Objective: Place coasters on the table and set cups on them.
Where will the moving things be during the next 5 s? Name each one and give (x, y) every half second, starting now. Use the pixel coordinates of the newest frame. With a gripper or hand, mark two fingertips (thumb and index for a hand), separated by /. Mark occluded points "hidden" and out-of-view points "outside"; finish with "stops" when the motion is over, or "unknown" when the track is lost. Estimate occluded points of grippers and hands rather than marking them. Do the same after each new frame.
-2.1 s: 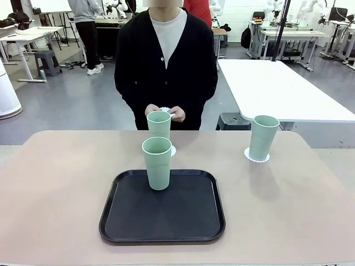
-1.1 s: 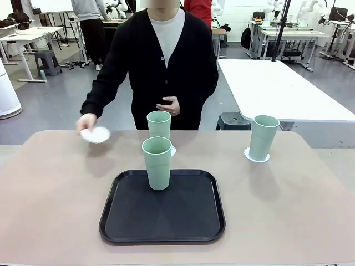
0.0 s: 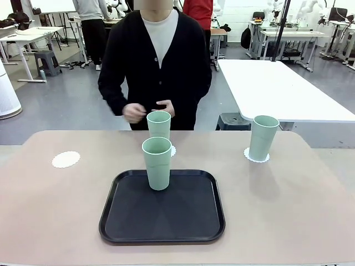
hand on the left: (145, 111)/(144, 115) (160, 109)/(160, 114) (160, 109)/(159, 114) (156, 117)/(155, 122) (148, 131)/(145, 136) outside outside outside outside outside outside
robot's left gripper: outside outside (33, 91)/(29, 95) (62, 135)/(63, 118) (65, 142)/(67, 124) (81, 148)/(90, 129) (106, 144)/(117, 126) (108, 159)/(117, 141) (121, 168)/(129, 149) (121, 167)/(129, 149) (127, 162)/(133, 144)

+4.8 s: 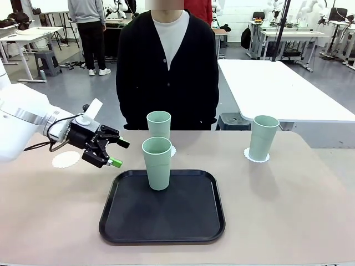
light green cup: (158, 163) (158, 163) (158, 163) (158, 163) (158, 163) (158, 163) (159, 163) (160, 162) (150, 146) (132, 120) (116, 102)
robot's left gripper: (122, 166)/(130, 148) (132, 164)/(138, 145) (137, 169)/(144, 151) (143, 170)/(148, 153) (147, 173)/(152, 156) (151, 177)/(157, 160) (158, 178)/(164, 161) (166, 175)/(169, 167) (161, 173)/(167, 158) (134, 129)/(141, 112) (129, 125)/(135, 111)

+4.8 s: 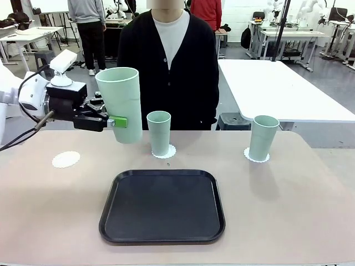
light green cup: (121, 104) (108, 99) (93, 97) (72, 103) (52, 110) (45, 115) (47, 119) (49, 123) (52, 132) (54, 136) (56, 138)
robot's left gripper: (129, 125)/(135, 110) (128, 126)/(134, 111) (91, 107)/(95, 96) (67, 109)/(71, 99) (53, 124)/(60, 112) (51, 132)/(58, 121) (51, 133)/(58, 121) (55, 138)/(63, 126) (57, 146)/(64, 134) (60, 150)/(67, 139) (63, 152)/(69, 142)

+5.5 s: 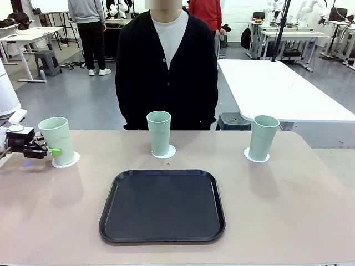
robot's left gripper: (63, 153)/(70, 142) (62, 154)/(70, 142) (60, 158)/(68, 145) (49, 159)/(58, 146) (8, 146)/(17, 130) outside (9, 141)/(4, 128) (3, 142)/outside outside outside outside

